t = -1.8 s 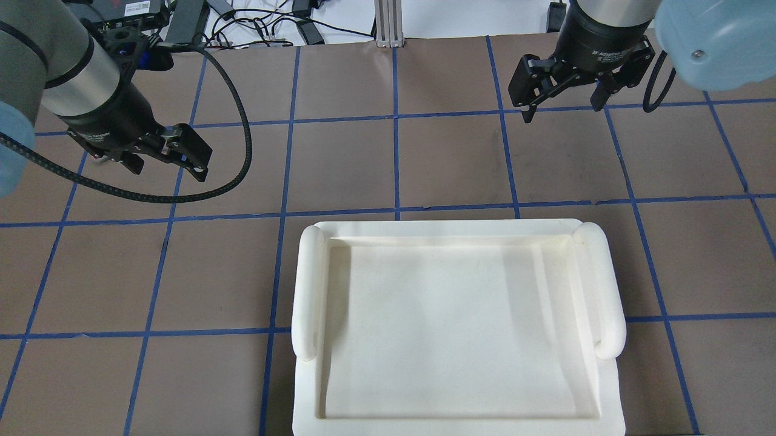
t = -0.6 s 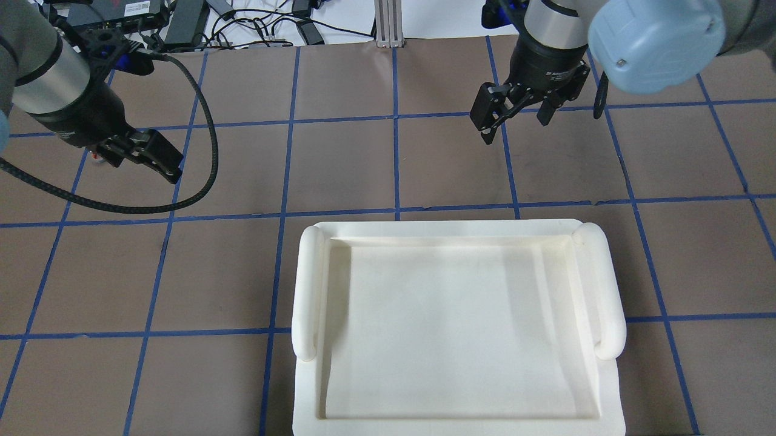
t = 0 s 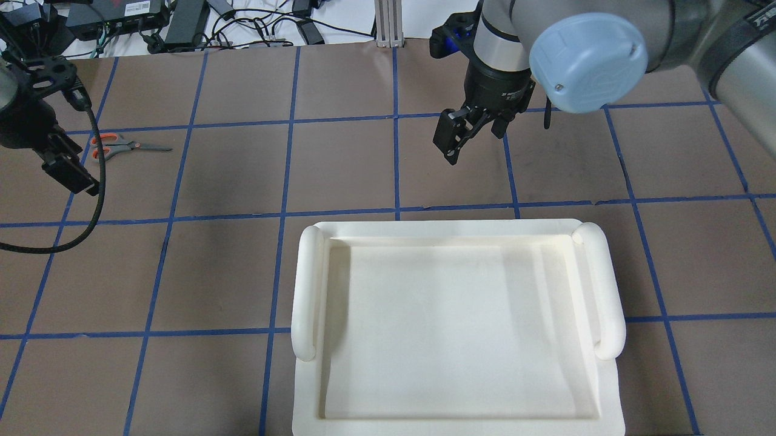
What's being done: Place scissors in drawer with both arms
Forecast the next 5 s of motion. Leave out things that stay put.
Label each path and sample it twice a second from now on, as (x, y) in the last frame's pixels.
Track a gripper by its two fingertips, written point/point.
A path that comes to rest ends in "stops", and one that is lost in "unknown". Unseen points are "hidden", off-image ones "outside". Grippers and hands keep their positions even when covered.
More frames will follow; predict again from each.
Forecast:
robot's left gripper: (80, 156)/(101, 191) (87, 150)/(87, 190) (100, 139)/(90, 178) (112, 135)/(102, 170) (119, 132)/(110, 166) (126, 135)/(117, 168) (132, 137)/(124, 170) (135, 140)/(127, 171) (134, 147)/(128, 168) (130, 145)/(126, 158) (125, 136)/(121, 149)
robot's right gripper: (451, 159)/(495, 136) (425, 183)/(461, 153) (424, 192)/(450, 157) (428, 197)/(451, 161) (428, 195)/(457, 162) (428, 196)/(453, 161) (431, 196)/(457, 161) (437, 193)/(460, 156) (444, 205)/(457, 166) (447, 216)/(454, 177) (442, 216)/(446, 177)

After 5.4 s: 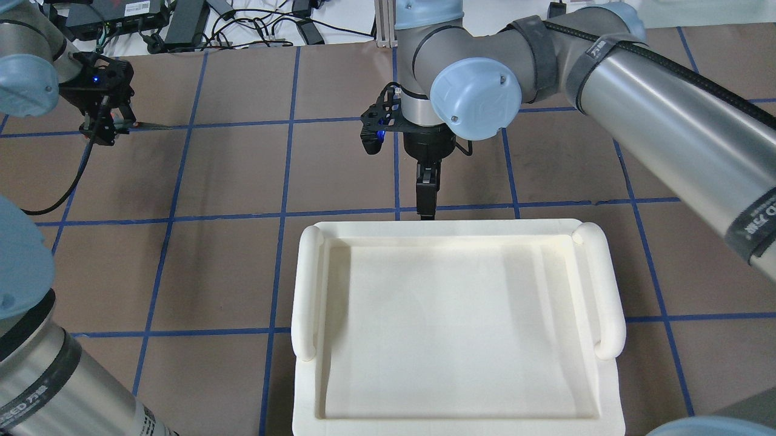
orange-handled scissors: (121, 125) (114, 112) (114, 110) (115, 110) (115, 112) (114, 113) stops
wooden drawer with white handle: hidden hidden hidden hidden hidden hidden hidden hidden (435, 274) (434, 267) (431, 255)
robot's right gripper: (429, 221)/(433, 184) (425, 233)/(426, 197) (429, 244)/(426, 207) (427, 239)/(425, 202) (427, 238)/(424, 202) (428, 239)/(426, 203) (430, 238)/(428, 203) (429, 234)/(427, 198) (427, 224)/(424, 188) (425, 208)/(422, 173) (421, 196)/(418, 161)

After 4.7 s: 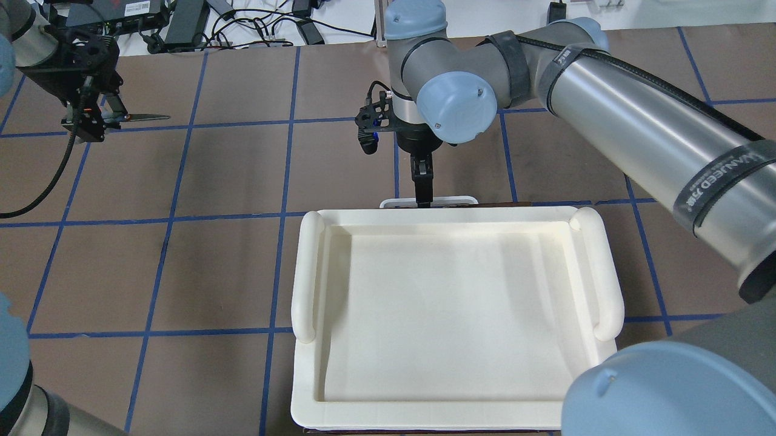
orange-handled scissors: (116, 117) (117, 119) (118, 120) (119, 121) (121, 123) (121, 124) (122, 124) (122, 125) (123, 125) (129, 125) (178, 129)
wooden drawer with white handle: (433, 263) (431, 249) (432, 241) (431, 234) (431, 228) (430, 224) stops
robot's left gripper: (127, 119)/(122, 134) (128, 119)/(123, 134) (130, 122)/(125, 137) (132, 123)/(127, 138) (134, 125)/(129, 140) (135, 126)/(130, 141) (135, 126)/(130, 141) (135, 126)/(130, 141) (135, 126)/(130, 141) (139, 125)/(134, 140) (194, 120)/(188, 135)
robot's right gripper: (423, 202)/(420, 167) (420, 191)/(417, 156) (422, 179)/(420, 144) (422, 174)/(420, 139) (419, 168)/(417, 133) (419, 166)/(418, 131) (419, 161)/(417, 126) (419, 159)/(417, 125) (422, 147)/(421, 110) (449, 128)/(452, 83) (492, 130)/(504, 78)

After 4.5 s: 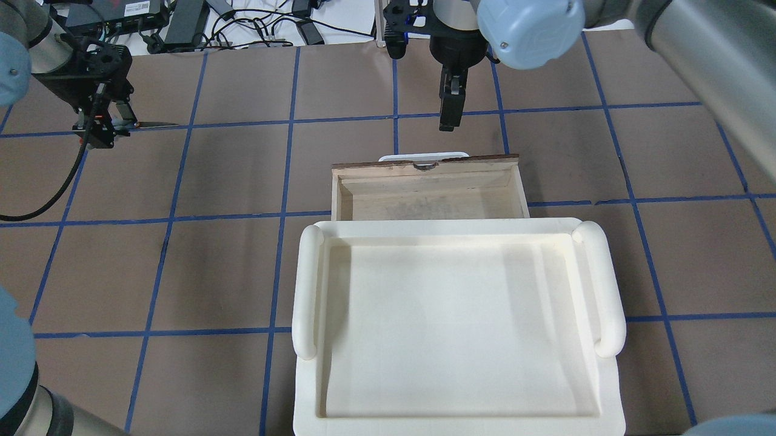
orange-handled scissors: (125, 125) (173, 129) (222, 132) (291, 147) (341, 173) (373, 192) (388, 208) (397, 219) stops
robot's left gripper: (137, 126)/(132, 141) (188, 120)/(182, 135) (252, 130)/(245, 146) (306, 145)/(299, 161) (351, 171)/(345, 187) (380, 190)/(374, 207) (401, 209)/(396, 226) (405, 207)/(397, 233) (396, 175)/(383, 219) (354, 131)/(360, 178) (253, 96)/(288, 131)
robot's right gripper: (446, 129)/(449, 85) (490, 129)/(501, 78) (497, 133)/(525, 86) (494, 130)/(537, 93) (496, 132)/(551, 106) (514, 137)/(573, 116) (517, 139)/(576, 119) (517, 140)/(576, 119) (517, 140)/(576, 120) (520, 141)/(579, 121) (530, 137)/(590, 117)

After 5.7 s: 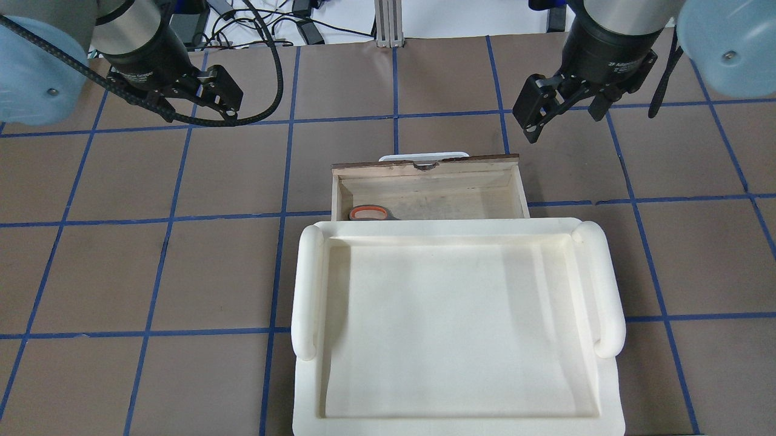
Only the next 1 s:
robot's left gripper: (175, 119)/(232, 122) (161, 137)/(219, 137) (157, 149)/(216, 149)

